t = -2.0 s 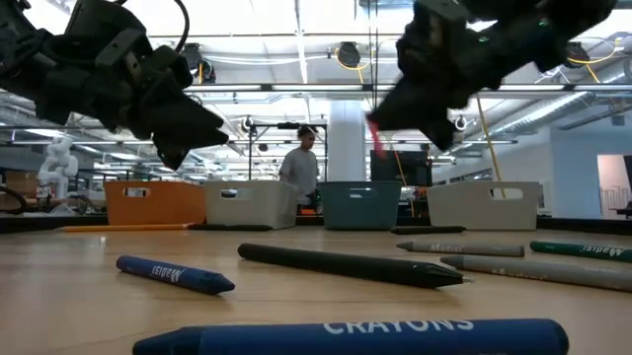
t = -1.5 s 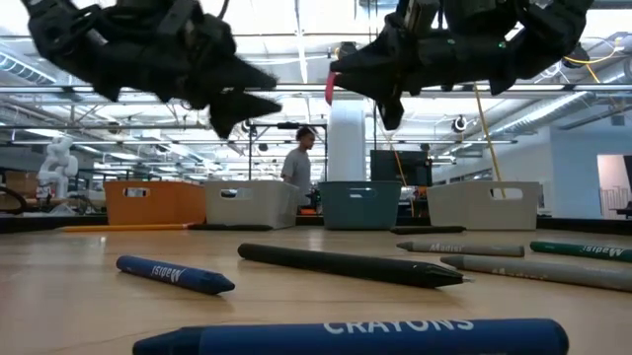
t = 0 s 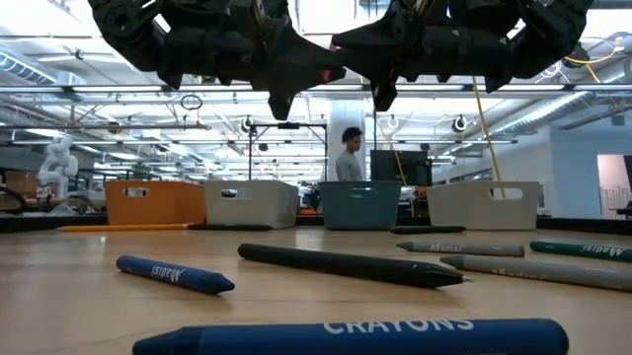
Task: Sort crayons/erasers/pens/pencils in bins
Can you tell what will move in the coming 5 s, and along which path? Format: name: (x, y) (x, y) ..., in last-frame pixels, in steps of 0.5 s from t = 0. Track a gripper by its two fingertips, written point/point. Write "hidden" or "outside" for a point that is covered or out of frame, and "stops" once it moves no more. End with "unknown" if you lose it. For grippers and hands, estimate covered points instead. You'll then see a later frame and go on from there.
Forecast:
pink eraser: (329, 63) (289, 80) (206, 131) hidden hidden hidden hidden hidden hidden hidden hidden
robot's left gripper: (343, 70)/(343, 64) (314, 91)/(314, 86) (196, 147)/(199, 146) (158, 191)/(162, 191) (166, 201)/(169, 201) (164, 206)/(169, 206) (158, 207)/(167, 207) (186, 156)/(187, 156) (221, 126)/(221, 126) (224, 123)/(224, 122) (225, 120)/(225, 119)
robot's right gripper: (332, 42)/(330, 54) (355, 14)/(349, 40) (383, 102)/(384, 103) (397, 95)/(397, 95) (402, 85)/(402, 85) (402, 86)/(402, 86) (402, 86)/(402, 86) (405, 113)/(405, 113) (408, 132)/(408, 132) (432, 172)/(432, 173) (436, 211)/(431, 208)

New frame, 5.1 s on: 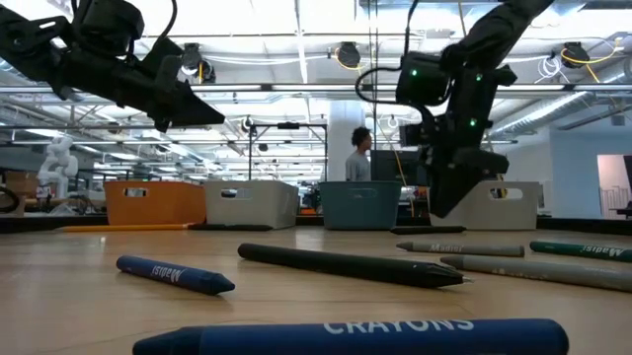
black pen: (428, 230) (428, 230) (430, 230) (436, 223) (418, 196) (363, 150) (308, 105) (282, 104) (276, 134) (271, 163) hidden
robot's left gripper: (225, 120)/(225, 119) (225, 120)/(225, 120) (225, 121)/(225, 121) (225, 121)/(225, 121) (222, 127)/(222, 127) (218, 129)/(218, 128) (211, 126)/(211, 126) stops
robot's right gripper: (438, 217)/(433, 214) (442, 227)/(436, 224) (456, 242)/(452, 240) (460, 240)/(459, 240) (435, 202)/(435, 203) (341, 127)/(342, 130) (296, 89)/(298, 92) (278, 123)/(280, 126) (263, 155)/(265, 157) (269, 174)/(272, 176) (269, 181)/(272, 182)

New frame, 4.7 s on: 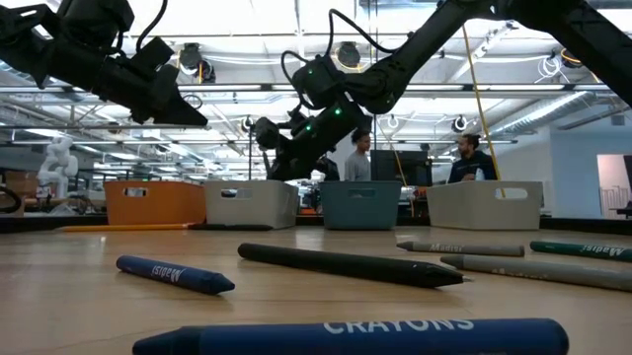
robot's left gripper: (208, 122)/(208, 122) (208, 122)/(208, 122) (208, 123)/(208, 123) (205, 130)/(205, 130) (205, 131)/(205, 131) (206, 131)/(206, 131) (208, 147)/(208, 147) (241, 172)/(241, 172) (268, 187)/(268, 187) (280, 182)/(280, 182) (260, 169)/(260, 169)
robot's right gripper: (270, 177)/(273, 179) (268, 182)/(271, 184) (264, 179)/(269, 182) (263, 165)/(265, 166) (300, 164)/(300, 164) (288, 179)/(288, 179) (301, 147)/(301, 147) (368, 115)/(368, 115) (396, 116)/(396, 116) stops

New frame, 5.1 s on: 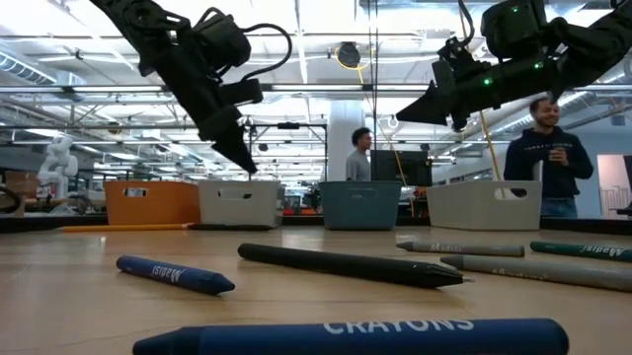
black pen: (230, 227) (230, 227) (230, 227) (230, 227) (229, 228) (230, 228) (230, 229) (231, 230) (228, 225) (224, 220) (223, 201)
robot's left gripper: (255, 173)/(255, 173) (271, 200)/(271, 200) (261, 224)/(261, 224) (260, 224)/(260, 224) (257, 204)/(257, 204) (246, 227)/(246, 228) (230, 226)/(229, 226) (204, 221)/(207, 221) (207, 240)/(212, 240) (193, 241)/(193, 241) (201, 201)/(201, 200)

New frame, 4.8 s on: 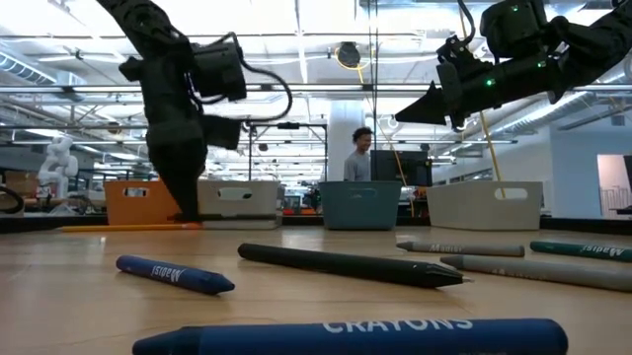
black pen: (222, 217) (224, 177) (226, 145) hidden hidden hidden hidden hidden hidden hidden hidden
robot's left gripper: (192, 222)/(192, 222) (215, 162)/(216, 161) (234, 164)/(235, 164) (234, 185)/(234, 185) (227, 146)/(227, 146) (133, 193)/(133, 193) (142, 206)/(143, 207) (142, 201)/(142, 203) (138, 205)/(138, 205) (102, 215)/(102, 215) (108, 228)/(108, 228)

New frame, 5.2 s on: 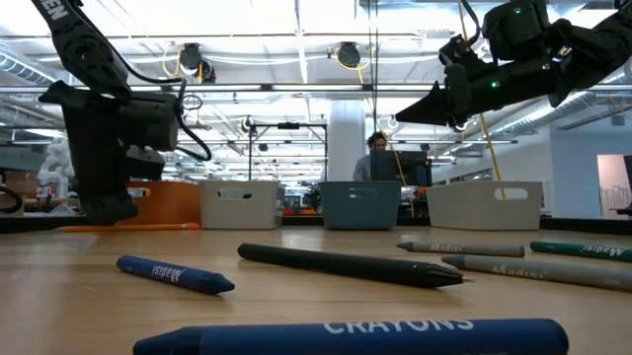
orange pencil: (128, 228) (129, 229) (142, 230) (154, 231) (154, 231) (164, 232) (157, 232) stops
beige plastic bin: (241, 204) (241, 204) (241, 204) (241, 204) (241, 204) (276, 205) stops
robot's left gripper: (107, 231)/(107, 231) (102, 233)/(102, 233) (107, 232)/(107, 232) (118, 223)/(132, 223) (115, 240)/(126, 239) (82, 243)/(83, 243) (69, 240)/(69, 240) (93, 228)/(93, 228) (58, 231)/(57, 230) (100, 226)/(100, 226) (162, 233)/(167, 232)
robot's right gripper: (395, 117)/(395, 117) (395, 117)/(395, 117) (395, 117)/(395, 117) (395, 116)/(395, 116) (395, 116)/(395, 116) (395, 116)/(395, 116) (395, 116)/(395, 116) (392, 113)/(392, 113) (386, 101)/(386, 101) (385, 96)/(385, 96) (385, 94)/(385, 94)

